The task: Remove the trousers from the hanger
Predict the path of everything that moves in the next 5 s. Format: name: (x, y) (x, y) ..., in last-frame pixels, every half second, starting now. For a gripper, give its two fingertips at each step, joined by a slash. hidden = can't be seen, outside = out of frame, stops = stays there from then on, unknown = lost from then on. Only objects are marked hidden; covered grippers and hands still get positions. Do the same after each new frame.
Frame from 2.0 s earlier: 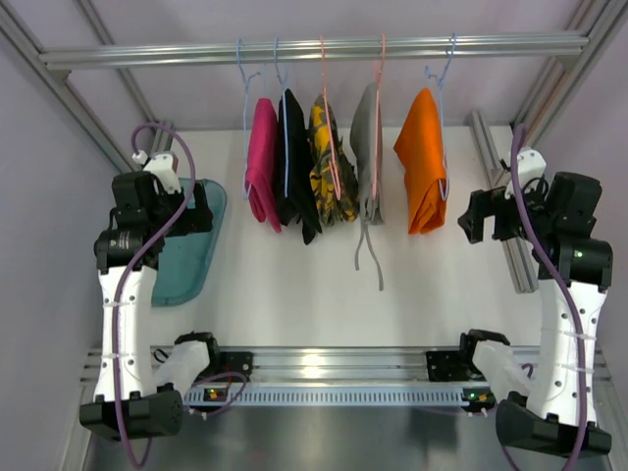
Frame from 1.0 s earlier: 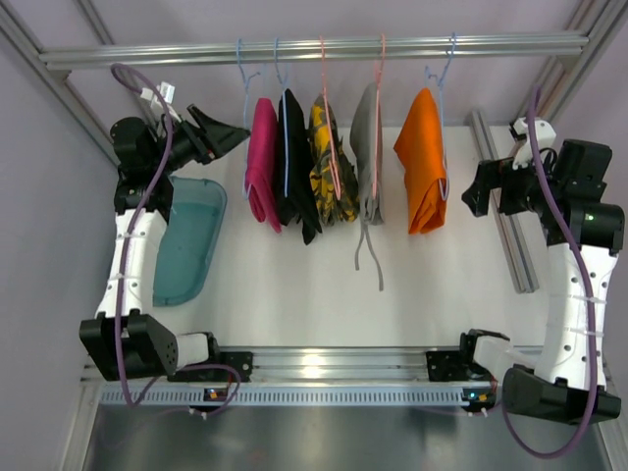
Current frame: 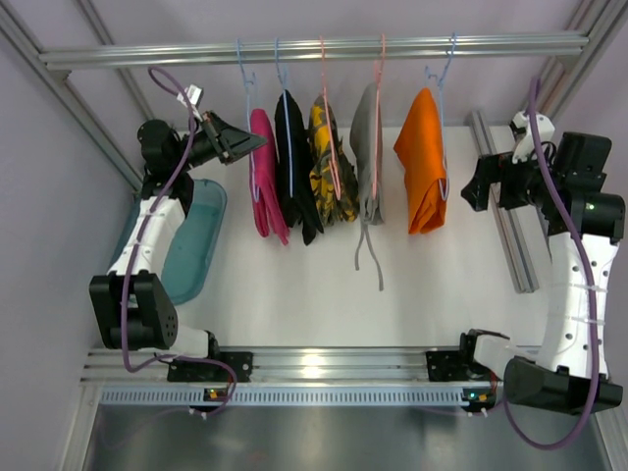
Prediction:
pink trousers: (266, 177) (268, 179) (255, 163) (255, 180) (255, 192) (248, 200) (257, 209) (253, 219) (258, 212) (262, 207) (263, 204)
blue wire hanger: (250, 122) (250, 120) (239, 111) (237, 136) (232, 154) (230, 160) (233, 171) (234, 177) (237, 162) (240, 151) (242, 141)
robot's left gripper: (266, 139)/(266, 138) (266, 134)/(266, 133) (257, 127)/(257, 127) (259, 158)/(259, 158) (252, 174)/(252, 174) (251, 179)/(252, 179) (255, 191)/(255, 192) (234, 185)/(250, 197) (212, 222)/(241, 237) (225, 238)/(251, 259) (228, 227)/(254, 248)
robot's right gripper: (462, 191)/(500, 184) (455, 176)/(489, 167) (449, 155)/(479, 142) (410, 114)/(427, 101) (299, 117)/(307, 105) (230, 151)/(237, 148) (208, 172)/(212, 172) (211, 176)/(211, 176) (215, 157)/(215, 157) (218, 138)/(218, 138) (219, 132)/(219, 132)

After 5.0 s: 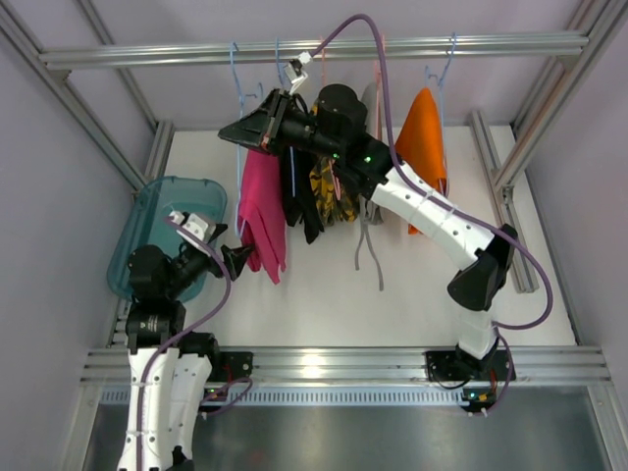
pink trousers: (263, 204) (258, 205) (245, 210) (226, 180) (176, 143) (140, 203) (115, 251) (133, 254) (165, 242) stops
blue wire hanger: (242, 140) (244, 144) (256, 177) (258, 177) (256, 189) (244, 197) (246, 197) (254, 192) (267, 190) (273, 183) (270, 178)
robot's left gripper: (228, 226)/(254, 246) (233, 221)/(236, 223) (221, 184)/(222, 184) (190, 132)/(190, 132) (109, 78)/(110, 78) (63, 147)/(64, 146) (68, 211)/(69, 210) (103, 198)/(104, 197) (159, 207)/(161, 206) (184, 230)/(198, 226) (163, 180)/(200, 176)
robot's right gripper: (219, 132)/(219, 132) (220, 132)/(220, 132) (240, 171)/(240, 171) (246, 180)/(246, 180) (250, 192)/(250, 192) (245, 215)/(245, 215) (258, 219)/(258, 219) (270, 216)/(270, 216) (283, 213)/(283, 213) (286, 208)/(286, 208) (279, 200)/(279, 200)

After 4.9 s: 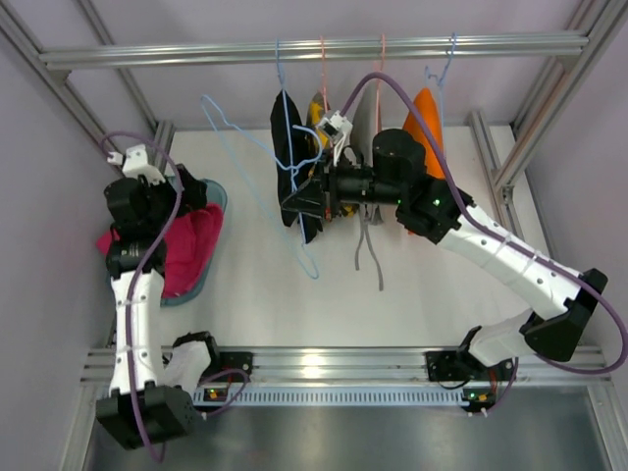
blue wire hanger: (272, 180) (257, 171) (255, 163) (257, 206) (257, 235) (254, 234) (255, 230) (254, 225) (254, 218) (264, 204) (306, 164)
robot's left gripper: (170, 194)/(205, 187) (200, 188)/(233, 205) (223, 202)/(246, 224) (206, 177)/(234, 215) (209, 168)/(229, 204) (226, 191)/(226, 191) (221, 195)/(222, 195) (222, 194)/(222, 195) (220, 193)/(221, 193) (211, 177)/(234, 204) (183, 131)/(221, 158)
robot's right gripper: (283, 203)/(283, 203) (262, 187)/(262, 187) (262, 182)/(262, 182) (276, 226)/(276, 226) (265, 247)/(265, 247) (252, 244)/(252, 244) (273, 243)/(281, 232) (301, 251)/(309, 238) (302, 249)/(303, 248) (305, 239)/(305, 239) (351, 219)/(351, 219)

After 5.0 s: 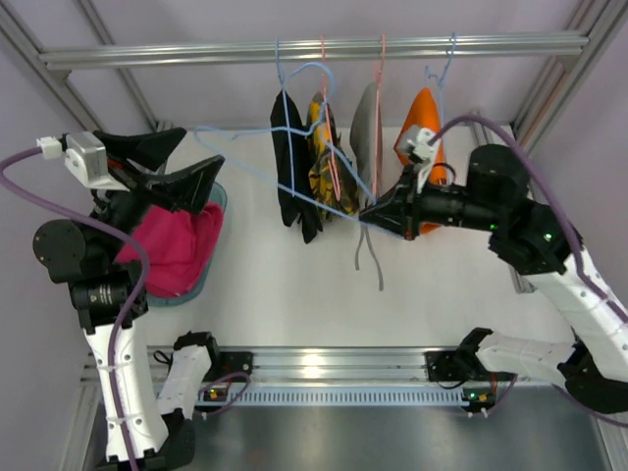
blue wire hanger: (309, 162) (492, 148) (532, 177) (523, 145) (533, 105) (534, 110) (530, 111) stops
robot's left gripper: (182, 127)/(219, 153) (193, 109)/(222, 125) (201, 116)/(230, 131) (207, 137)/(236, 155) (211, 152)/(241, 170) (215, 159)/(243, 175) (238, 161)/(257, 171) (277, 148)/(290, 149) (301, 143)/(307, 142) (309, 135)/(309, 135) (306, 118)/(306, 118)
robot's right gripper: (359, 216)/(359, 216) (484, 224)/(484, 224) (515, 257)/(515, 257) (523, 196)/(523, 196) (532, 154)/(532, 154) (533, 167)/(534, 167) (512, 171)/(555, 172) (514, 142)/(565, 135) (494, 145)/(535, 137) (487, 151)/(524, 145) (480, 157)/(515, 150)

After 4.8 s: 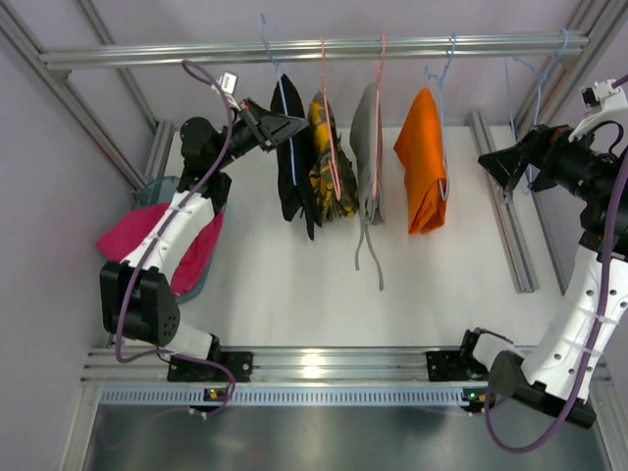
black trousers: (294, 158) (285, 182) (275, 199) (254, 208) (261, 213) (258, 214) (266, 225) (272, 232) (273, 233) (270, 234) (265, 230)
blue wire hanger: (283, 101) (269, 129) (253, 153) (242, 162) (238, 164) (238, 164) (245, 165) (251, 161) (253, 156) (253, 156) (262, 161)
robot's left gripper: (307, 120)/(307, 120) (296, 139)/(296, 139) (285, 180)/(285, 180) (268, 189)/(268, 189) (267, 193)/(267, 193) (268, 193)/(268, 193) (244, 196)/(260, 208) (224, 230)/(251, 257) (242, 250)/(261, 287) (246, 238)/(267, 273) (250, 243)/(250, 243)
robot's right gripper: (482, 156)/(517, 150) (477, 154)/(509, 147) (401, 135)/(425, 121) (273, 159)/(290, 141) (231, 170)/(241, 163) (222, 175)/(222, 175) (227, 169)/(227, 169) (234, 159)/(234, 159) (238, 152)/(238, 152) (238, 153)/(238, 153) (242, 158)/(242, 158)

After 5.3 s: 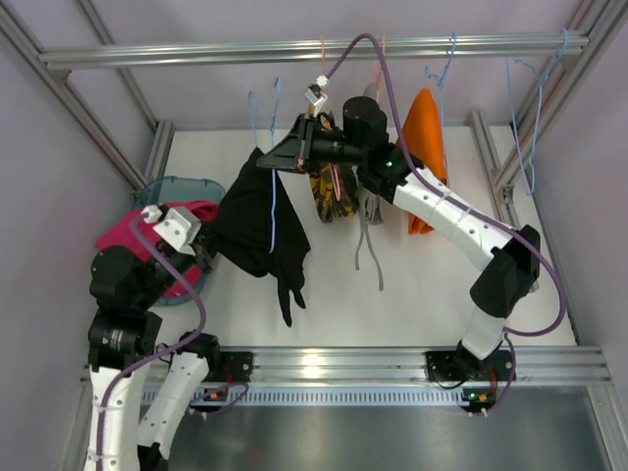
black trousers: (262, 228) (238, 207) (177, 154) (125, 192) (123, 242) (151, 248) (171, 240) stops
blue wire hanger: (268, 164) (263, 174) (260, 190) (256, 201) (258, 205) (257, 205) (259, 204) (268, 210) (275, 229) (272, 256) (268, 260)
robot's left gripper: (232, 219)/(232, 219) (207, 157)/(207, 157) (114, 56)/(114, 56) (44, 120)/(44, 120) (55, 199)/(55, 199) (98, 189)/(98, 189) (146, 216)/(156, 215) (151, 220)/(190, 222) (203, 204)/(235, 232) (225, 207)/(243, 240) (235, 222)/(236, 225)
robot's right gripper: (257, 163)/(257, 163) (256, 176)/(256, 176) (255, 196)/(255, 196) (251, 208)/(251, 208) (253, 215)/(253, 215) (253, 213)/(253, 213) (255, 214)/(255, 214) (267, 219)/(267, 219) (281, 236)/(281, 236) (276, 268)/(276, 268) (269, 270)/(269, 270)

